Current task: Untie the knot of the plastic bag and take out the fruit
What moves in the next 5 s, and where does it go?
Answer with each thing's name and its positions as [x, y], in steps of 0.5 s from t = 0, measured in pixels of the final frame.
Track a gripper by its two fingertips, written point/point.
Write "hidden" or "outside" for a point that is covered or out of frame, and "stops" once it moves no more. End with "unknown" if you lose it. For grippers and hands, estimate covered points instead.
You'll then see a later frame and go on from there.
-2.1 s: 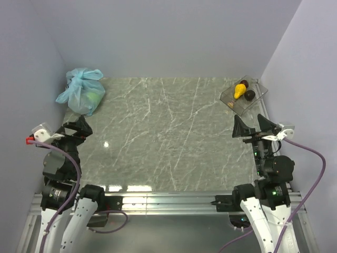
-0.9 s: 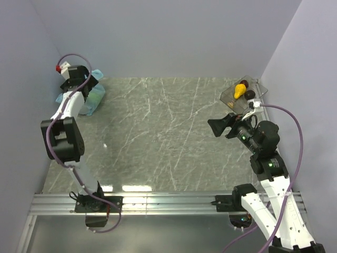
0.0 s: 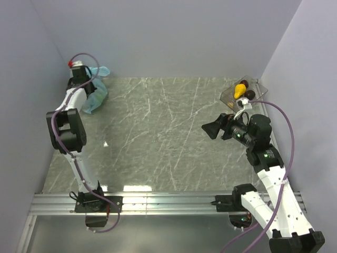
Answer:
light blue plastic bag: [91, 91] [146, 112] [151, 124] [156, 135] [157, 142] [156, 144] [156, 146] [156, 147] [156, 148] [169, 135] [162, 129]
small bright green striped fruit: [98, 97] hidden hidden [153, 151] [154, 154] [152, 156] [151, 158] [151, 159] [151, 159] [157, 147] [153, 140]
robot's left gripper: [91, 90]/[91, 90] [153, 108]/[153, 108] [137, 132]/[140, 134] [139, 123]/[151, 130] [147, 124]/[158, 131] [153, 134]/[156, 136] [154, 138]/[154, 138] [152, 142]/[152, 142] [151, 141]/[151, 141] [139, 134]/[139, 134] [125, 120]/[128, 119]
robot's right gripper: [202, 126]/[216, 124] [200, 126]/[214, 124] [187, 129]/[201, 125] [171, 123]/[182, 116] [164, 128]/[173, 122] [161, 130]/[168, 124] [159, 133]/[166, 127] [155, 136]/[161, 132] [162, 134]/[162, 134] [200, 120]/[200, 120] [197, 124]/[199, 123]

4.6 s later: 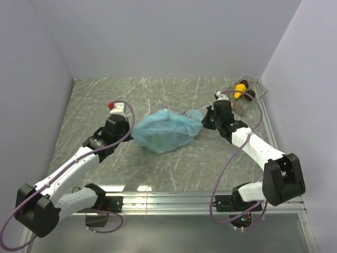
light blue plastic bag: [166, 131] [161, 128] [160, 128] [160, 129] [162, 132] [163, 134] [164, 135] [164, 136] [164, 134] [166, 131] [166, 131]
robot's left gripper: [130, 131]/[130, 131] [122, 119]/[136, 118] [128, 109]/[145, 110] [136, 119]/[153, 119] [132, 136]/[136, 135] [134, 138]/[134, 138] [136, 135]/[136, 135] [135, 135]/[135, 135] [135, 136]/[135, 136] [125, 119]/[139, 120] [150, 117]/[166, 120]
robot's right gripper: [203, 122]/[203, 122] [189, 125]/[199, 123] [169, 117]/[183, 108] [167, 125]/[179, 118] [192, 130]/[192, 130] [194, 147]/[201, 146] [179, 110]/[190, 102] [161, 137]/[169, 126] [164, 134]/[164, 134] [168, 102]/[168, 102] [166, 106]/[166, 106]

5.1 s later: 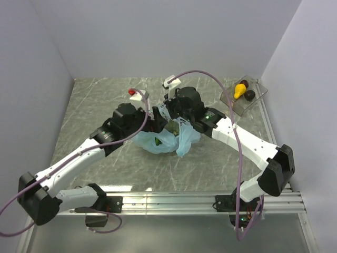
light blue plastic bag: [166, 132] [168, 136] [168, 139] [165, 138] [164, 138] [166, 140] [165, 140] [164, 138] [169, 136] [172, 134] [173, 133]
robot's left gripper: [151, 118]/[167, 121] [137, 134]/[151, 131] [147, 137]/[147, 137] [142, 140]/[142, 140] [141, 139]/[141, 139] [139, 140]/[139, 140] [140, 139]/[140, 139] [143, 138]/[143, 138] [142, 136]/[142, 136] stops
robot's right gripper: [166, 106]/[166, 106] [169, 121]/[169, 121] [175, 122]/[175, 122] [173, 118]/[182, 112] [163, 134]/[169, 129] [175, 165]/[183, 158] [177, 132]/[190, 128] [167, 137]/[179, 130] [165, 137]/[178, 128] [180, 126]/[196, 116] [158, 143]/[167, 132]

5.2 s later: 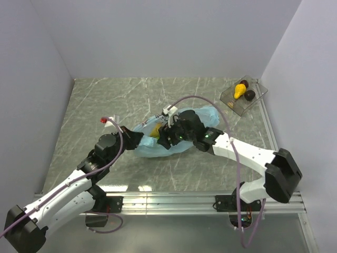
green netted melon: hidden hidden hidden [165, 136] [168, 132] [172, 94] [209, 67] [236, 82] [241, 91] [242, 97] [242, 98]
robot's right gripper: [157, 142]/[166, 133] [158, 135]/[167, 129] [161, 134]/[161, 134] [158, 124]/[158, 124] [159, 120]/[159, 120] [160, 82]/[160, 82] [211, 40]/[211, 40] [241, 61]/[241, 61] [244, 73]/[244, 73] [234, 82]/[238, 83] [215, 68]/[230, 69]

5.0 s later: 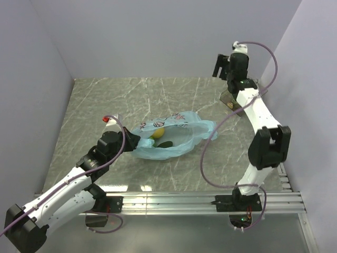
light blue plastic bag: [172, 135] [171, 134] [168, 135] [167, 144] [164, 140] [159, 139] [157, 138] [156, 137] [157, 135] [155, 136] [159, 136]
dark green avocado: [165, 145] [165, 145] hidden hidden [158, 152] [157, 151] hidden hidden [152, 141] [152, 134] [153, 112]
yellow lemon-like fruit: [158, 132] [157, 132] [157, 133] [156, 137] [156, 138] hidden hidden hidden hidden hidden [149, 128]
small bright green striped fruit: [151, 142] [151, 142] [152, 141] hidden [149, 146] [147, 148] hidden hidden hidden hidden hidden
robot's left gripper: [139, 137]/[139, 137] [137, 134]/[137, 134] [137, 134]/[137, 134] [137, 136]/[137, 136] [136, 143]/[136, 143] [136, 146]/[136, 146] [135, 146]/[135, 146] [132, 142]/[132, 142] [129, 140]/[129, 140] [127, 138]/[127, 138] [129, 135]/[129, 135]
robot's right gripper: [216, 69]/[232, 71] [171, 93]/[178, 87] [161, 144]/[167, 137] [161, 165]/[169, 154] [156, 152]/[166, 143] [153, 155]/[163, 145] [156, 161]/[167, 150] [156, 152]/[158, 150] [156, 148]/[159, 145] [160, 144]/[162, 141] [155, 128]/[157, 125]

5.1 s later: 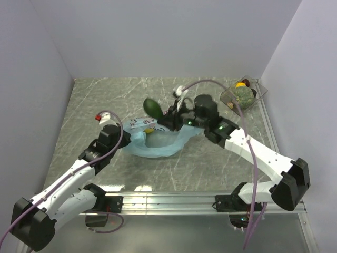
light blue plastic bag: [160, 135] [162, 131] [162, 130] [162, 130] [162, 131] [163, 131] [163, 131] [162, 131] [160, 132] [154, 136] [149, 135]
dark green avocado: [153, 109] [213, 77] [251, 77] hidden hidden hidden hidden hidden [260, 92] stops
robot's left gripper: [129, 134]/[129, 134] [129, 130]/[129, 130] [129, 129]/[129, 129] [130, 129]/[130, 129] [131, 131]/[131, 131] [132, 131]/[132, 131] [131, 129]/[131, 129] [131, 131]/[131, 131] [129, 132]/[129, 132] [127, 140]/[127, 140] [127, 144]/[127, 144]
robot's right gripper: [158, 122]/[160, 119] [210, 88]/[215, 88] [247, 88]/[251, 90] [257, 85]/[260, 87] [257, 90]/[260, 91] [252, 90]/[262, 95] [251, 88]/[263, 93] [223, 78]/[237, 80] [161, 116]/[167, 111] [146, 145]/[152, 140] [133, 144]/[143, 136]

